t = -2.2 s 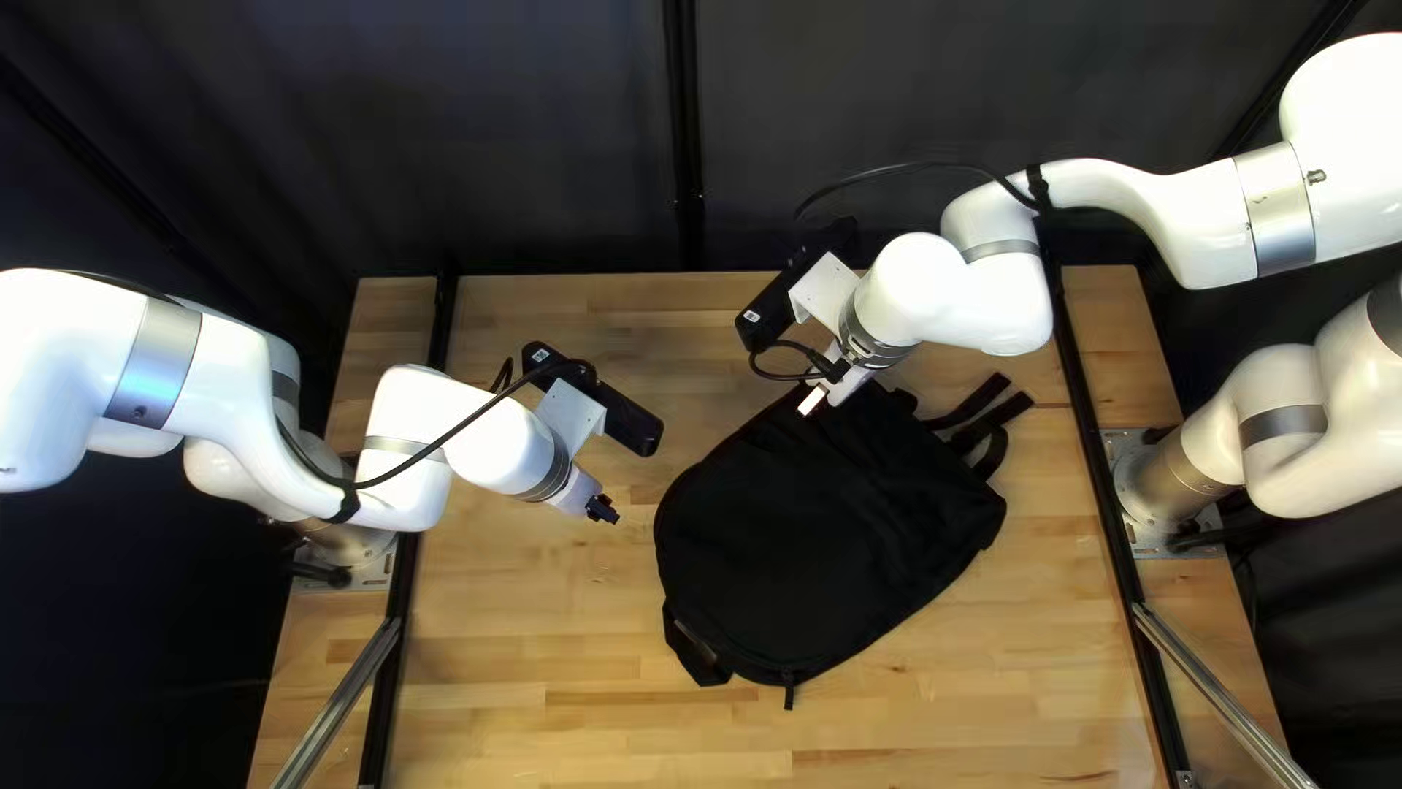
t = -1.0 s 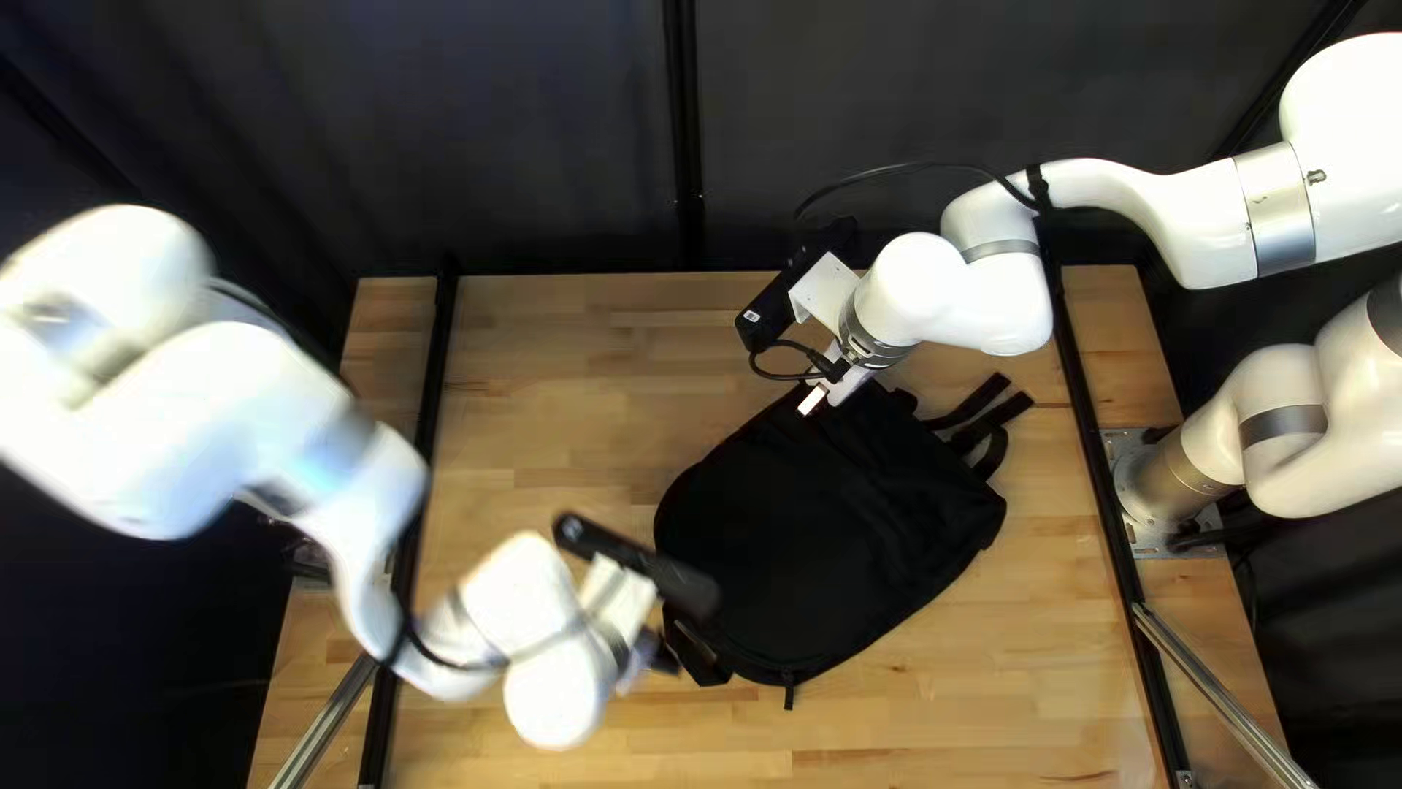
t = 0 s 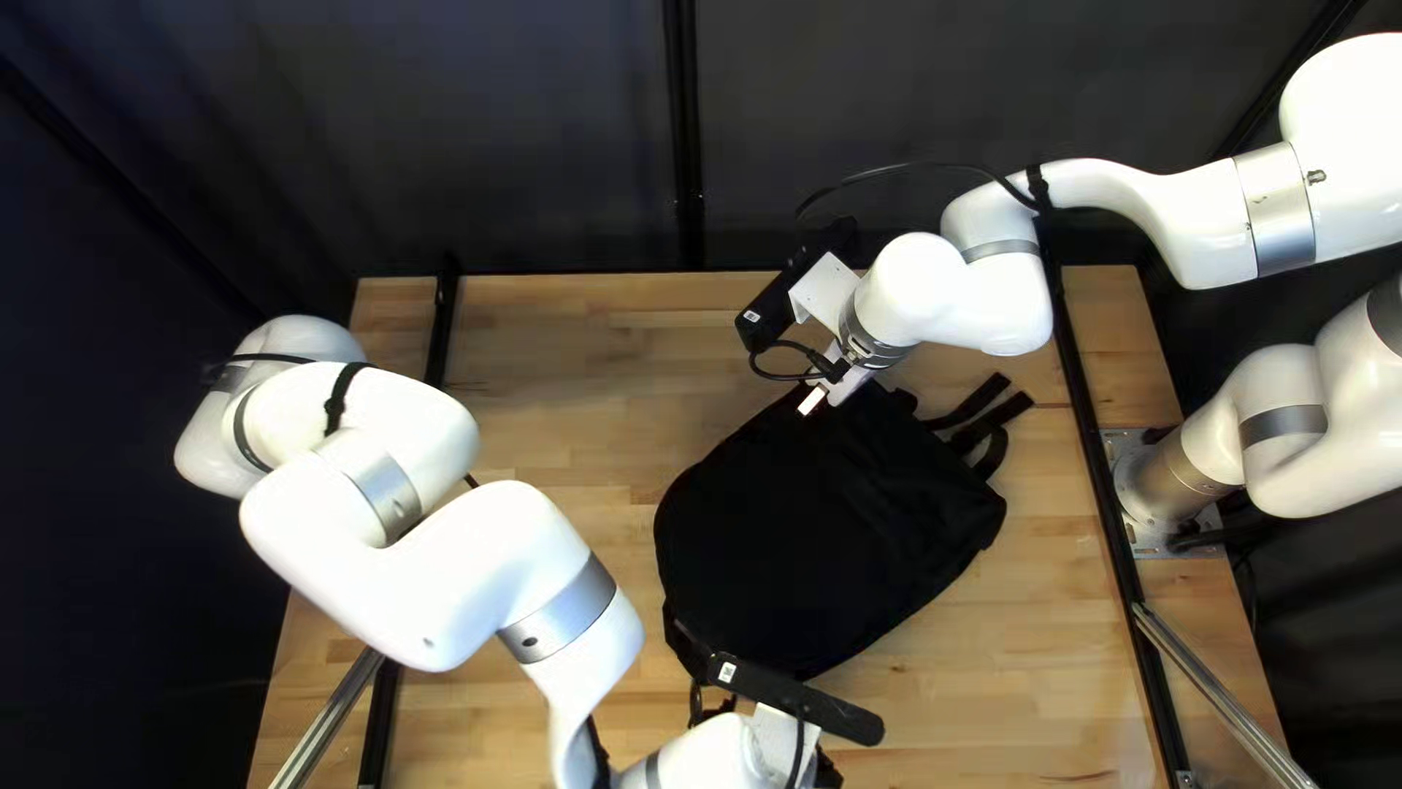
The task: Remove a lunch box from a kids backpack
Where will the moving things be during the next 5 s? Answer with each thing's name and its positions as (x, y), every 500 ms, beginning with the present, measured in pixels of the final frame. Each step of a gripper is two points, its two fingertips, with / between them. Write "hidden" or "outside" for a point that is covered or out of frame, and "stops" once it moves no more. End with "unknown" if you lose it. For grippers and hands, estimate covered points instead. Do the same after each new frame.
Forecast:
black backpack: (824, 530) (824, 530) (826, 528) (828, 526) (824, 526) (815, 522) (805, 511) (793, 499) (784, 493) stops
robot's left gripper: (729, 700)/(801, 730) (752, 688)/(823, 716) (779, 687)/(779, 687) (759, 693)/(759, 693) (745, 684)/(745, 684) (724, 666)/(724, 666) (695, 638)/(695, 638) (669, 617)/(669, 617) (647, 600)/(647, 600) (637, 588)/(637, 588) (638, 585)/(638, 585)
robot's right gripper: (809, 404)/(855, 353) (809, 404)/(855, 353) (809, 404)/(855, 353) (809, 404)/(855, 353) (809, 404)/(855, 353) (809, 404)/(855, 353) (814, 427)/(858, 371) (838, 517)/(873, 449) (878, 569)/(900, 492) (888, 620)/(893, 538) (887, 631)/(886, 550)

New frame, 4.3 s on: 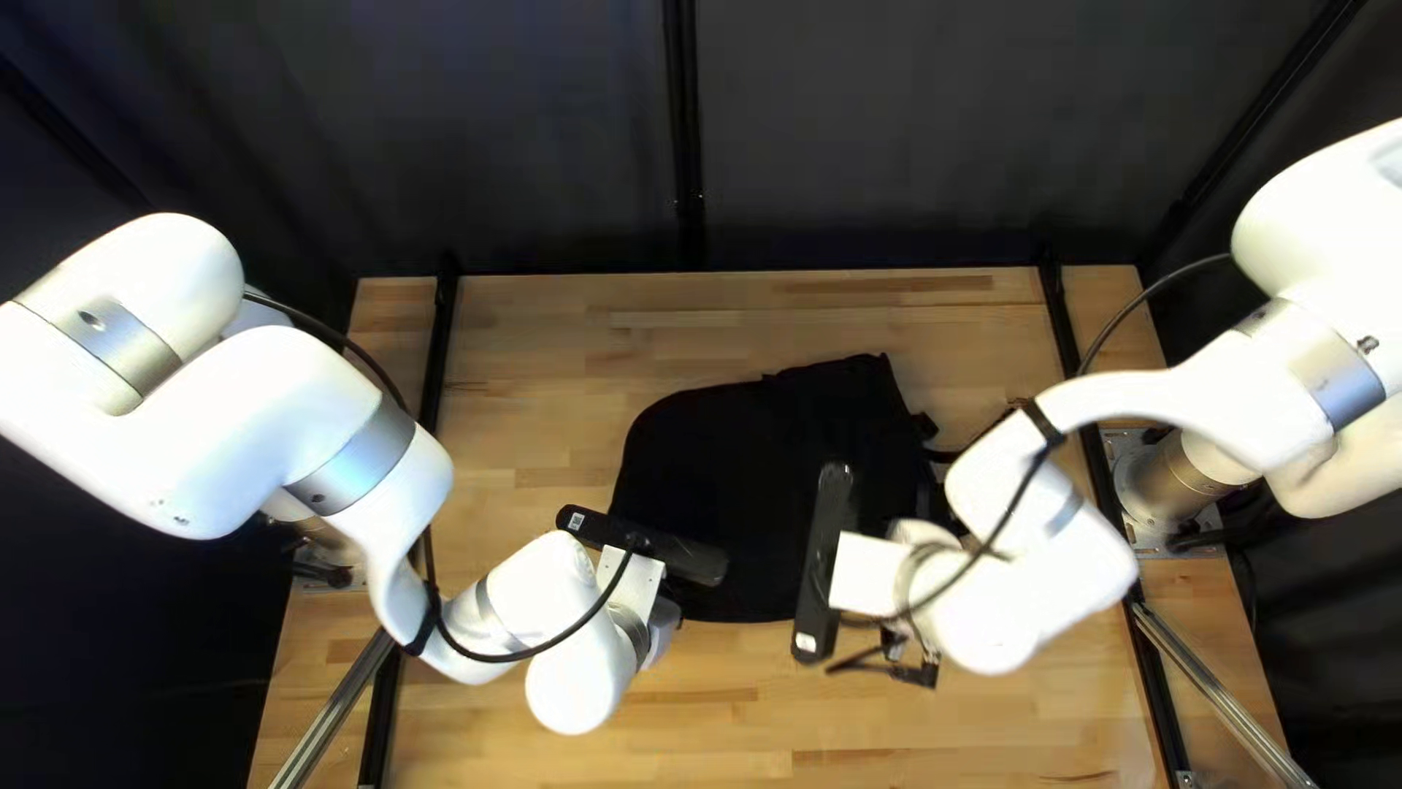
robot's right gripper: (881, 602)/(893, 520) (887, 631)/(886, 550) (872, 650)/(864, 571) (856, 660)/(831, 599) (801, 645)/(770, 589) (775, 615)/(754, 580) (756, 593)/(756, 593) (779, 624)/(747, 568) (780, 624)/(748, 567) (780, 625)/(750, 568) (779, 569)/(779, 569)

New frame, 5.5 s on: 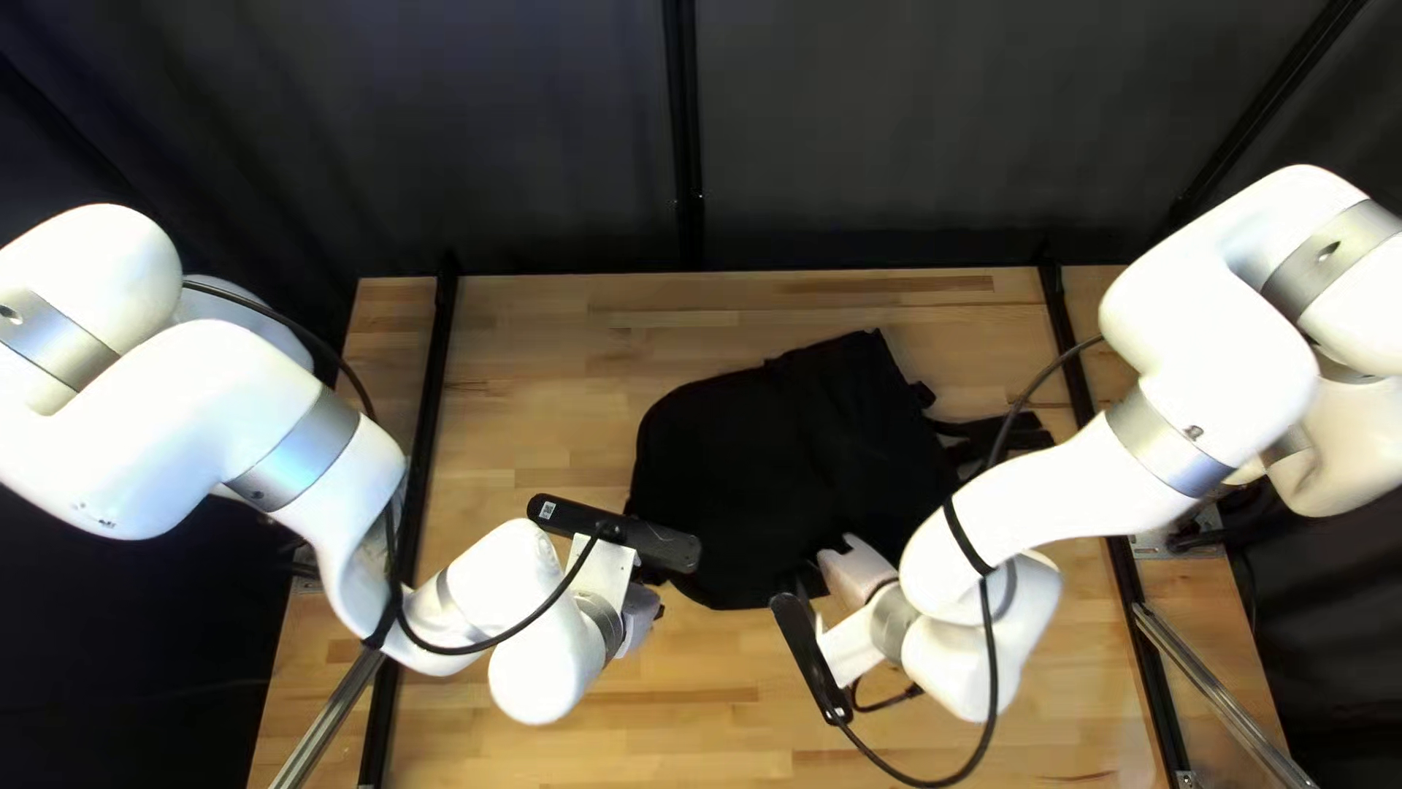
black backpack: (795, 476) (803, 488) (809, 494) (813, 497) (815, 499) (817, 501) (819, 502) (821, 502) stops
robot's left gripper: (626, 582)/(626, 582) (628, 554)/(628, 554) (623, 526)/(623, 526) (622, 501)/(622, 501) (622, 477)/(622, 477) (636, 449)/(636, 449) (639, 435)/(639, 435) (654, 414)/(654, 414) (659, 400)/(659, 400) (675, 392)/(675, 392) (699, 393)/(699, 393)
robot's right gripper: (813, 554)/(813, 554) (816, 580)/(816, 580) (820, 585)/(820, 585) (821, 590)/(821, 590) (823, 594)/(823, 594) stops

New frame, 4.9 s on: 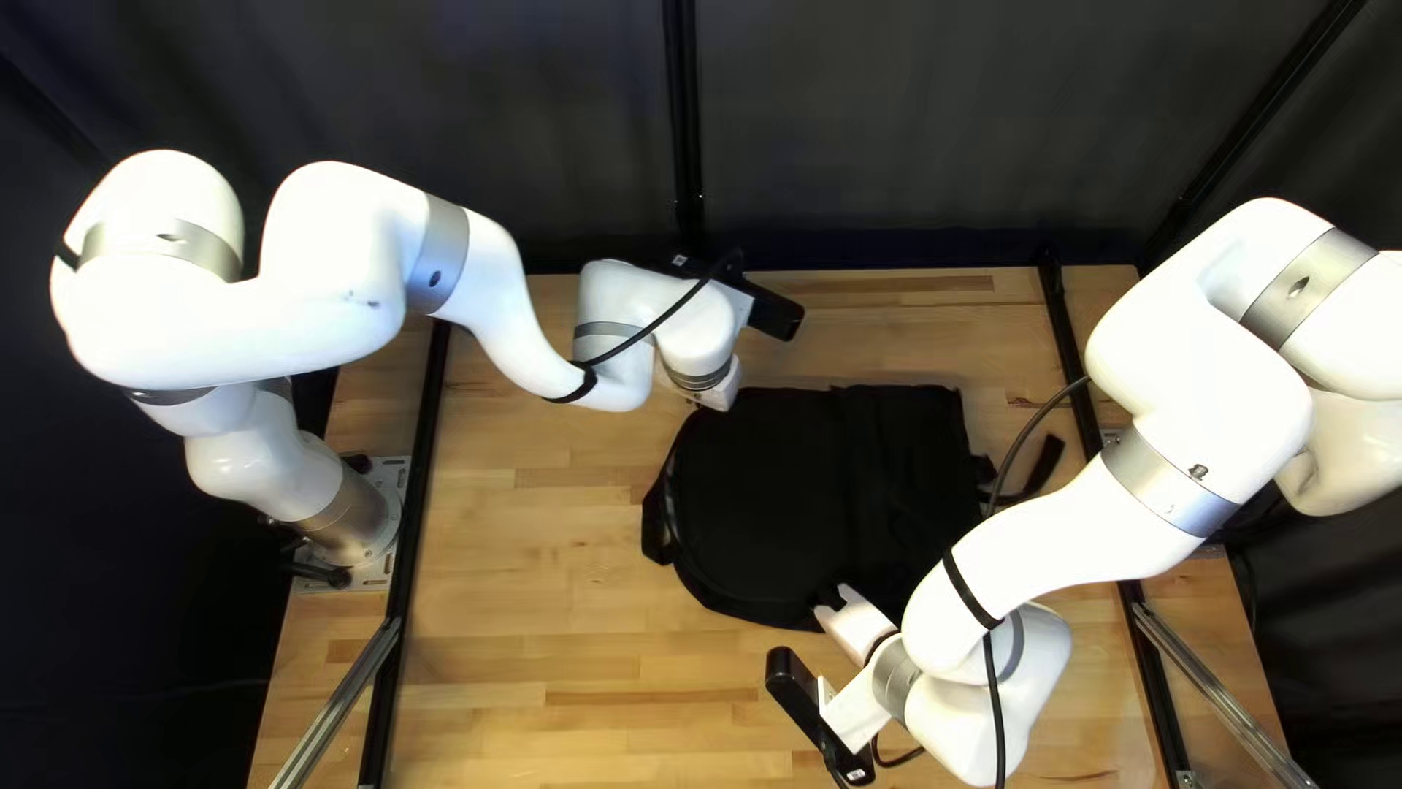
robot's left gripper: (694, 393)/(694, 393) (708, 387)/(708, 387) (711, 374)/(711, 374) (730, 379)/(730, 379) (736, 375)/(736, 375) (750, 376)/(750, 376) (768, 382)/(768, 382) (737, 364)/(794, 402) (619, 362)/(680, 400) (483, 408)/(552, 444) (450, 416)/(525, 452)
robot's right gripper: (816, 600)/(816, 600) (818, 600)/(818, 600) (817, 599)/(817, 599) (816, 599)/(816, 599) (813, 599)/(813, 599) (811, 598)/(811, 598) (808, 598)/(808, 598) (831, 621)/(794, 578) (851, 627)/(813, 568) (925, 679)/(904, 604) (1009, 713)/(1006, 637)

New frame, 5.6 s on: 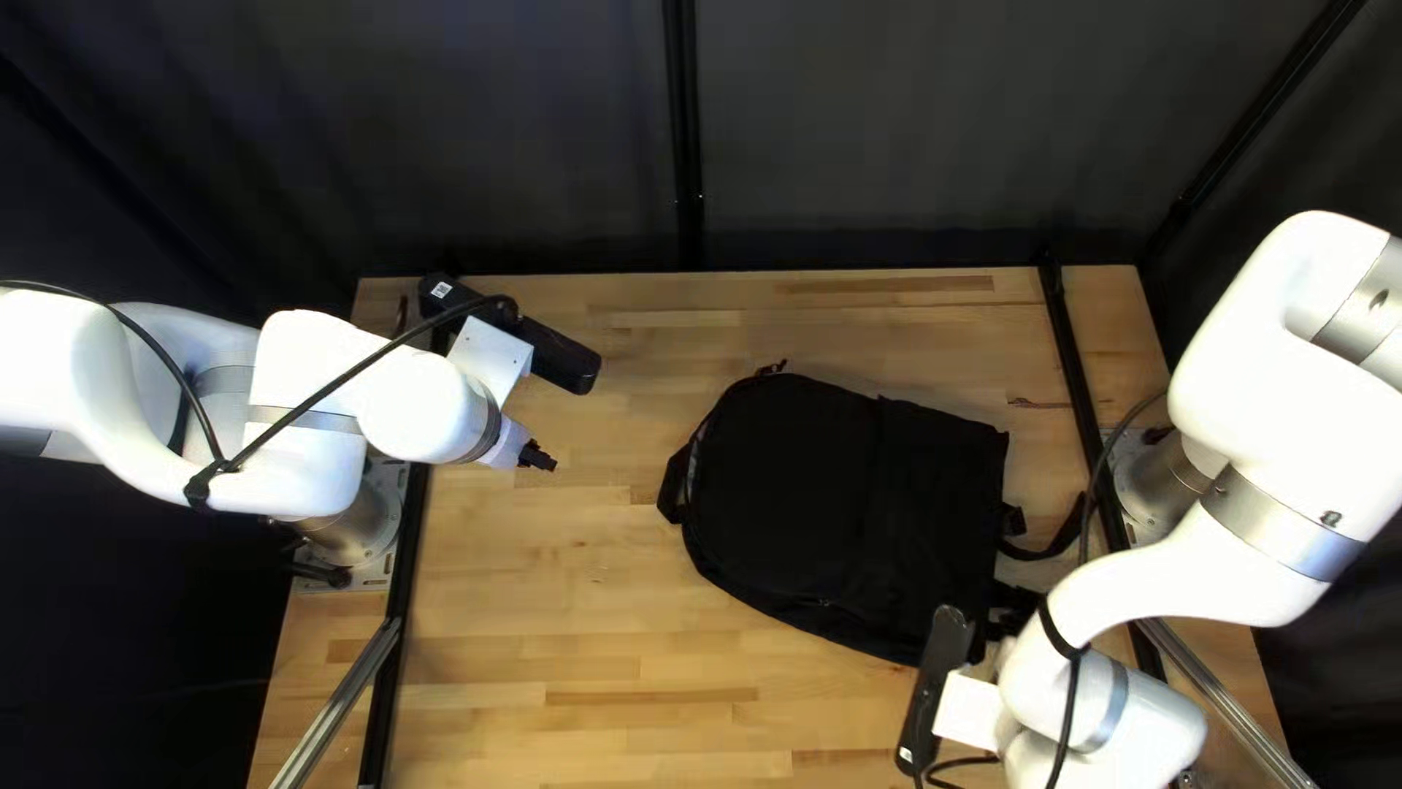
black backpack: (843, 515) (843, 504) (831, 469) (813, 424) (821, 401) (806, 401) (806, 401) (806, 401) (806, 401) (806, 401) (817, 417)
robot's left gripper: (450, 416)/(525, 452) (450, 416)/(525, 452) (450, 416)/(525, 452) (450, 416)/(525, 452) (450, 416)/(525, 452) (450, 416)/(525, 452) (449, 414)/(524, 450) (420, 291)/(504, 329) (413, 280)/(497, 318) stops
robot's right gripper: (992, 691)/(1010, 622) (978, 644)/(978, 644) (998, 568)/(998, 568) (984, 454)/(984, 454) (1013, 418)/(994, 355) (959, 462)/(941, 391) (901, 534)/(891, 458) (798, 570)/(789, 498) (721, 559)/(721, 490) (672, 516)/(688, 451) (690, 462)/(690, 462)

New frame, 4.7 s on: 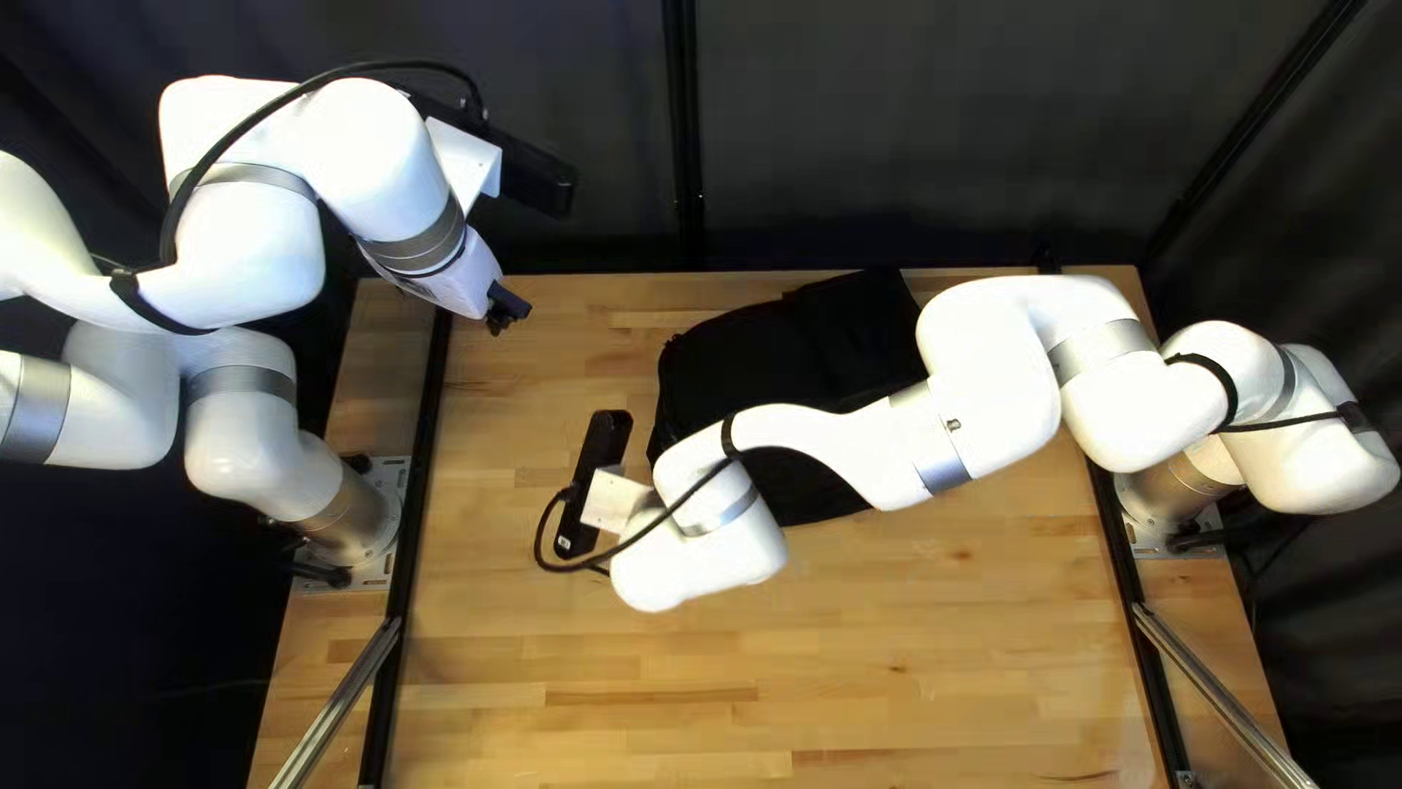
black backpack: (806, 401) (823, 426) (841, 450) (858, 475) (859, 480) (859, 480) (856, 473) (852, 467) stops
robot's right gripper: (673, 501)/(690, 447) (697, 470)/(697, 470) (750, 534)/(750, 534) (838, 619)/(838, 601) (855, 667)/(851, 588) (892, 656)/(887, 578) (873, 610)/(873, 607) (858, 590)/(858, 590) (846, 591)/(844, 567) (856, 612)/(847, 536) (856, 599)/(847, 524)

